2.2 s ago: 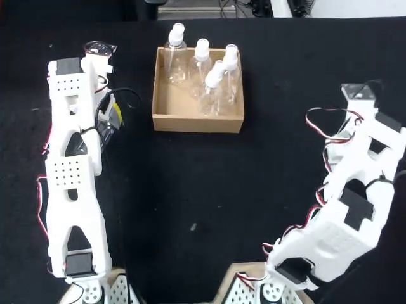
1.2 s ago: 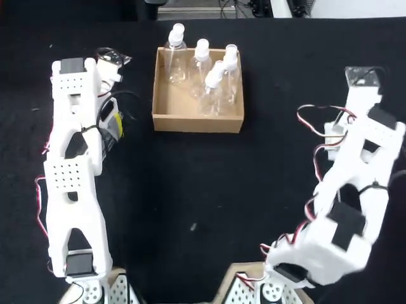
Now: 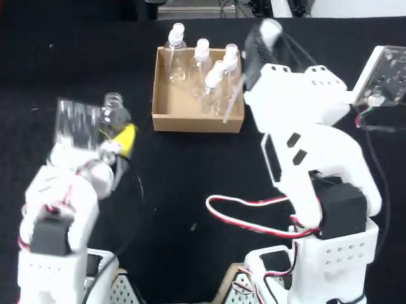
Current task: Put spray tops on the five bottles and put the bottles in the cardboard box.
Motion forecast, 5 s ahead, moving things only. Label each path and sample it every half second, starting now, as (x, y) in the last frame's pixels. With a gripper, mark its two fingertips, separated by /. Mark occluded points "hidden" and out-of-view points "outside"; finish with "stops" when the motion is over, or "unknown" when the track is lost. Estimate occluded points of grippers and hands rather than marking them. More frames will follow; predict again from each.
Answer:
clear plastic bottle: (115, 126) (127, 130) (138, 134) (145, 137) (145, 137) (145, 137) (145, 121) (145, 101) (145, 81) (159, 86) (165, 91)
white spray top: (256, 57) (209, 51) (162, 45) (135, 52) (137, 79) (139, 106) (137, 95) (134, 75) (131, 54) (152, 59) (159, 65)
left gripper: (97, 120)/(134, 125) (108, 122)/(145, 127) (119, 123)/(156, 130) (126, 123)/(162, 132) (126, 123)/(162, 132) (126, 123)/(162, 132) (125, 107)/(161, 113) (124, 87)/(160, 90) (123, 67)/(159, 67) (143, 73)/(174, 74) (150, 78)/(180, 79)
right gripper: (255, 25)/(279, 29) (202, 21)/(227, 22) (148, 16)/(176, 14) (117, 25)/(145, 18) (118, 53)/(147, 40) (120, 82)/(148, 62) (162, 97)/(187, 82) (214, 109)/(234, 103) (266, 120)/(282, 123) stops

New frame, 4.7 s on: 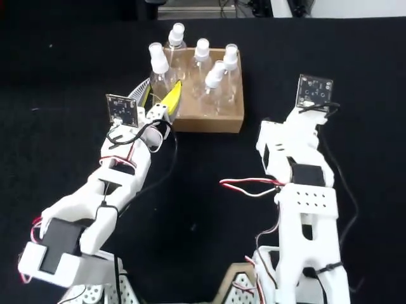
clear plastic bottle: (165, 91) (164, 92) (166, 99) (168, 102) (170, 105) (172, 107) stops
white spray top: (160, 64) (159, 66) (162, 75) (166, 80) (170, 85) (172, 89) stops
clear bottle with spray top: (176, 56) (175, 56) (173, 59) (171, 60) stops
left gripper: (150, 78)/(180, 80) (150, 77)/(180, 79) (152, 85)/(181, 88) (154, 89)/(185, 93) (157, 92)/(189, 97) (158, 94)/(191, 100) (154, 96)/(185, 103) (134, 115)/(161, 119) (103, 151)/(126, 152) (85, 175)/(104, 174) (87, 183)/(103, 183)
right gripper: (265, 119)/(282, 123) (265, 119)/(282, 123) (265, 119)/(282, 123) (265, 119)/(282, 123) (265, 119)/(282, 123) (265, 119)/(282, 123) (266, 119)/(282, 123) (265, 131)/(280, 134) (260, 160)/(273, 162) (256, 182)/(268, 183) (254, 195)/(266, 195)

